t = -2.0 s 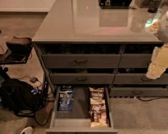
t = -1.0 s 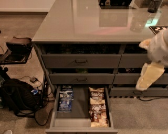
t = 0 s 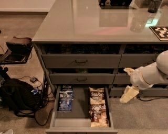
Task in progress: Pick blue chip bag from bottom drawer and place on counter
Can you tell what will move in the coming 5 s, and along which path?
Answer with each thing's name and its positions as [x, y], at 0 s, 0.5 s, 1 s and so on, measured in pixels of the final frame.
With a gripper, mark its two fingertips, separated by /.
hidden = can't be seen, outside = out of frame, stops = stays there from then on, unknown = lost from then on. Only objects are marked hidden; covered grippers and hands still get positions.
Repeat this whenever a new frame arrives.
robot gripper: [124, 70]/[122, 102] [117, 75]/[117, 104] [114, 77]/[115, 105] [110, 80]/[112, 109] [97, 90]/[104, 119] [89, 95]/[93, 122] [82, 97]/[84, 122] [77, 100]/[78, 125] [74, 103]/[75, 127] [73, 101]/[73, 123] [72, 99]/[70, 119]

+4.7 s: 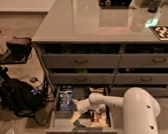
robot gripper: [72, 100]/[72, 121] [72, 98]/[69, 118] [72, 96]/[67, 116] [71, 95]/[65, 114] [71, 95]/[65, 114] [71, 96]/[65, 114] [72, 96]/[65, 114] [71, 96]/[63, 113] [70, 96]/[62, 113] [68, 96]/[60, 113] [67, 96]/[60, 113]

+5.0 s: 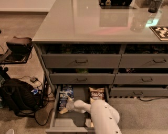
blue chip bag: [64, 102] [64, 101] [65, 96] [71, 91] [83, 91] [85, 100] [85, 102] [83, 102] [80, 101] [77, 100] [79, 100]
robot gripper: [67, 96]/[60, 113] [66, 98]/[61, 109] [67, 94]/[63, 103] [73, 90]/[69, 97] [85, 90]/[80, 97] [87, 98]/[84, 106] [88, 99]/[85, 107] [85, 99]/[83, 108] [82, 98]/[79, 108] [79, 98]/[76, 108] [81, 100]/[77, 110]

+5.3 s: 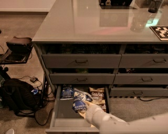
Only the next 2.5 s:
blue chip bag: [81, 101] [83, 100] [85, 100] [83, 92] [81, 80] [80, 73]
robot gripper: [84, 101]/[78, 111] [86, 101]/[80, 111] [87, 100]/[81, 110] [85, 93]/[79, 103] [84, 82]/[78, 93] [83, 74]/[78, 87]

